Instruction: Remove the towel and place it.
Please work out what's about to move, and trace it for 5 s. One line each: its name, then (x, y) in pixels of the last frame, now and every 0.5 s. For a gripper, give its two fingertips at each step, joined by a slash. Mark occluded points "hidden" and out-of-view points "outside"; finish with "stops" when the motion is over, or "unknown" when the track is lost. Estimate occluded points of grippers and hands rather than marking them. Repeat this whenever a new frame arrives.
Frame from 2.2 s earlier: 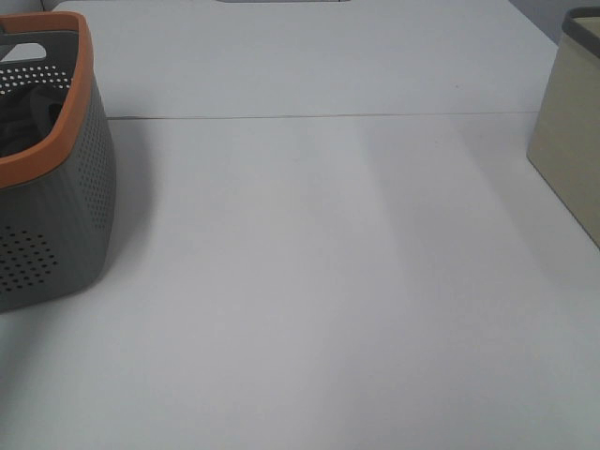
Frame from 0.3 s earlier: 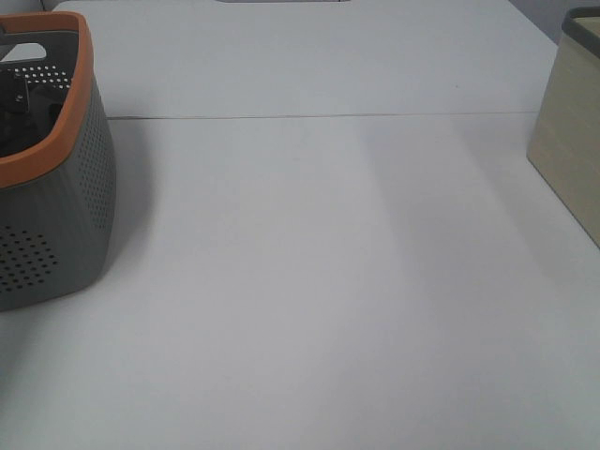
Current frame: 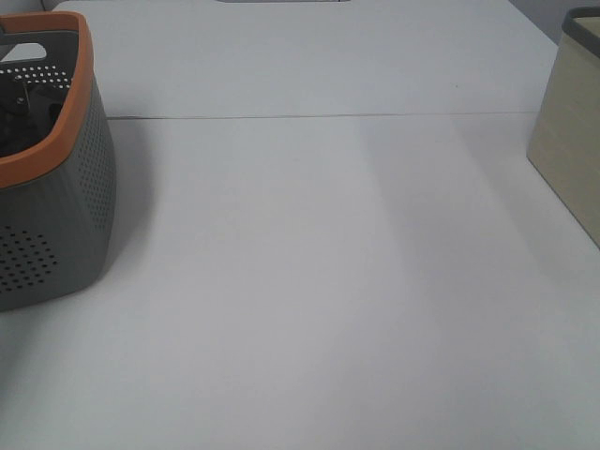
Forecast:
dark grey towel: (22, 122) (22, 122) (22, 122) (22, 118) (19, 107) (27, 86) (88, 37) (241, 61) (372, 83) (359, 91) (348, 97)
right gripper: outside outside outside outside outside outside outside outside (463, 40)/(463, 71) (435, 47)/(435, 79) (402, 55)/(405, 86)

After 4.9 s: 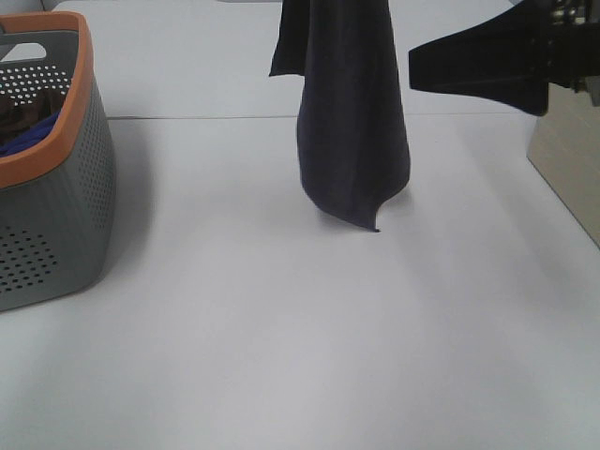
dark grey towel: (349, 98) (339, 96) (330, 95) (325, 93) (330, 90) (335, 88) (336, 85) (319, 90) (308, 103) (318, 112) (330, 106)
right gripper: (411, 53)/(411, 86) (349, 62)/(366, 82) (287, 71)/(321, 78) (250, 75)/(293, 74) (262, 70)/(299, 71) (274, 64)/(305, 67) (282, 62)/(297, 64) (269, 76)/(276, 78) (266, 127)/(273, 129) (323, 167)/(330, 170) (371, 127)/(377, 131)

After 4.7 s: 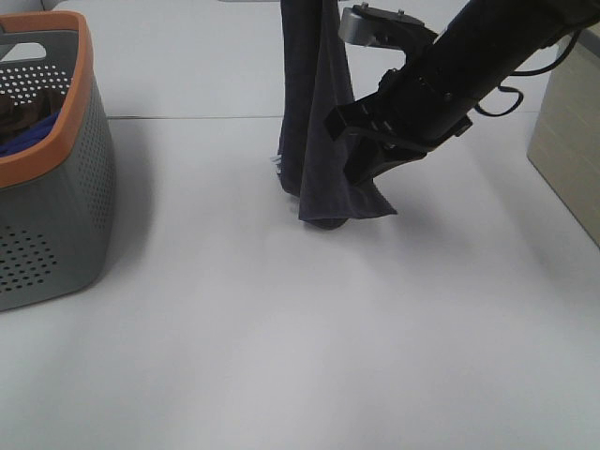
dark grey towel: (323, 114) (333, 101) (342, 88) (336, 71) (329, 58) (322, 57) (327, 55) (349, 102) (354, 140) (354, 173) (354, 208)
left gripper: outside outside outside outside outside outside (255, 21)/(261, 21) (262, 95)/(267, 96) (253, 160)/(259, 161) (240, 219)/(246, 220) (225, 272)/(232, 272)
right gripper: (349, 178)/(355, 182) (382, 102)/(388, 105) (415, 26)/(421, 29) outside outside outside (415, 5)/(421, 6) (439, 82)/(445, 83) (453, 149)/(460, 150) (464, 211)/(471, 212) (471, 275)/(479, 276)

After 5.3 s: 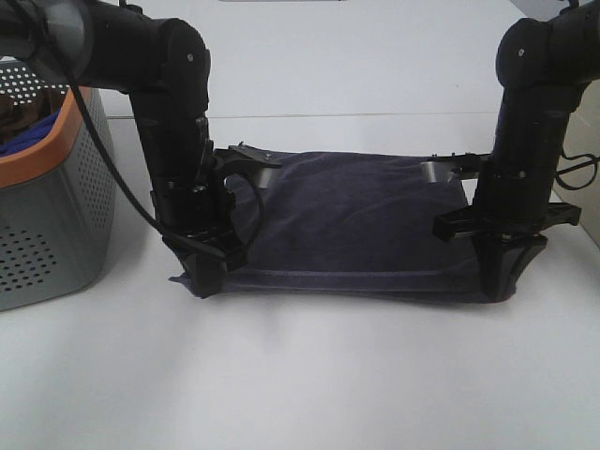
dark grey towel: (351, 229) (336, 243) stops
left gripper: (202, 296)/(209, 295) (184, 287)/(212, 305) (179, 257)/(231, 280) (139, 136)/(212, 160) (70, 8)/(166, 26) outside outside outside outside outside outside
right gripper: (490, 300)/(501, 300) (488, 296)/(530, 289) (486, 230)/(549, 227) (528, 131)/(575, 129) (583, 37)/(598, 36) outside outside outside outside outside outside

